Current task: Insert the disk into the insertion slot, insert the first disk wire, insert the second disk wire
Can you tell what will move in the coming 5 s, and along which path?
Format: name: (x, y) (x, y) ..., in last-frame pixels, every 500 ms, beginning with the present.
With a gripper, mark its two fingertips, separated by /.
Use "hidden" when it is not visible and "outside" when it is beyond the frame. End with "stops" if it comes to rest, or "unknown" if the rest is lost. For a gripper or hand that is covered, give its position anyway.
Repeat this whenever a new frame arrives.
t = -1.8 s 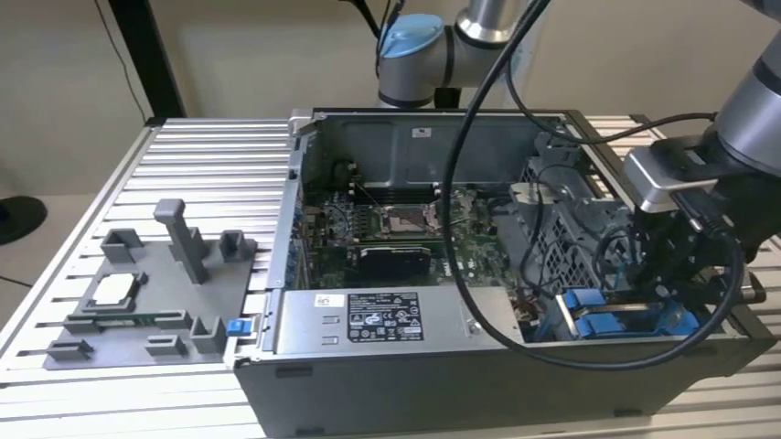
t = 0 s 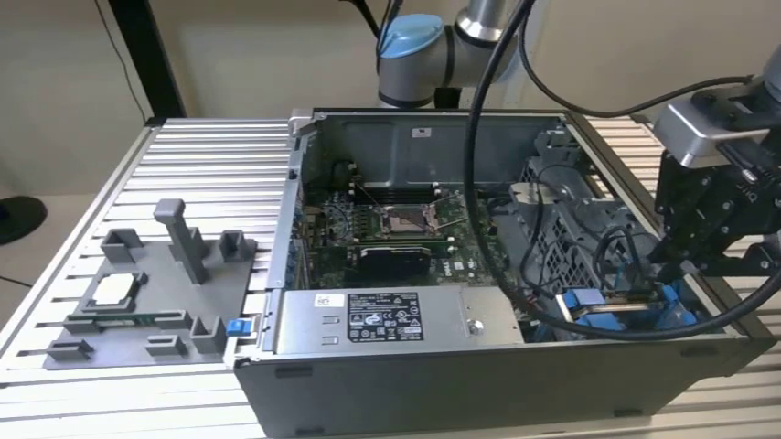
gripper: (647, 223)/(701, 298) (653, 223)/(707, 297) (661, 222)/(716, 296) (668, 222)/(725, 296) (668, 222)/(724, 296) (668, 222)/(722, 296) (666, 222)/(719, 296) (666, 222)/(719, 297) (665, 220)/(715, 294) (665, 219)/(714, 293) (678, 261)/(678, 261)

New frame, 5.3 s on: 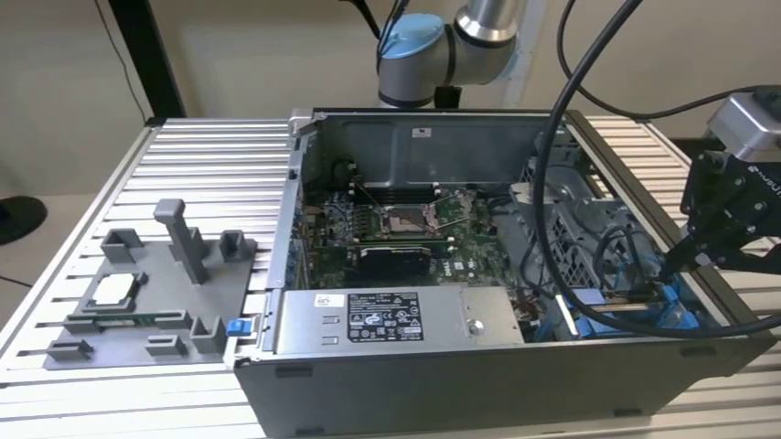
gripper: (678, 261)/(678, 261) (678, 261)/(678, 261) (666, 219)/(713, 293) (666, 218)/(710, 292) (666, 216)/(708, 290) (666, 216)/(707, 290) (676, 258)/(676, 258) (676, 258)/(676, 258) (676, 259)/(676, 259) (676, 259)/(676, 259) (666, 218)/(707, 292)

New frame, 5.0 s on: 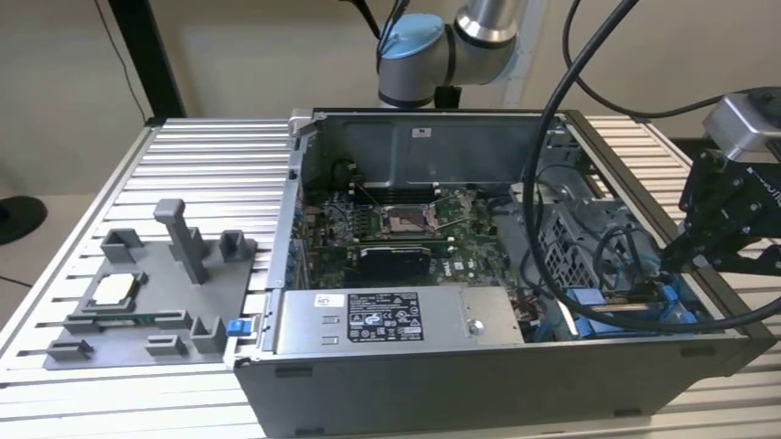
gripper: (666, 218)/(707, 292) (666, 218)/(707, 293) (670, 239)/(693, 280) (675, 265)/(675, 265) (675, 268)/(675, 268) (667, 230)/(708, 306) (666, 233)/(708, 309) (664, 236)/(705, 313) (673, 281)/(673, 281) (674, 282)/(674, 282) (681, 271)/(681, 271)

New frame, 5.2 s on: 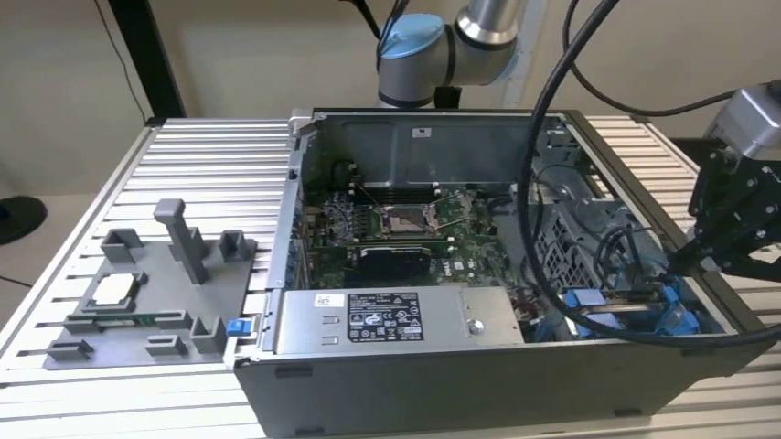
dark disk cable with connector: (633, 244) (629, 243) (624, 242) (619, 241) (614, 241) (611, 243) (608, 245) (606, 246) (604, 247) stops
gripper: (683, 266)/(683, 266) (681, 258)/(681, 258) (671, 258)/(671, 258) (657, 259)/(657, 259) (650, 261)/(650, 261) (647, 267)/(647, 267) (643, 270)/(643, 270) (638, 270)/(638, 270) (635, 273)/(635, 273) stops

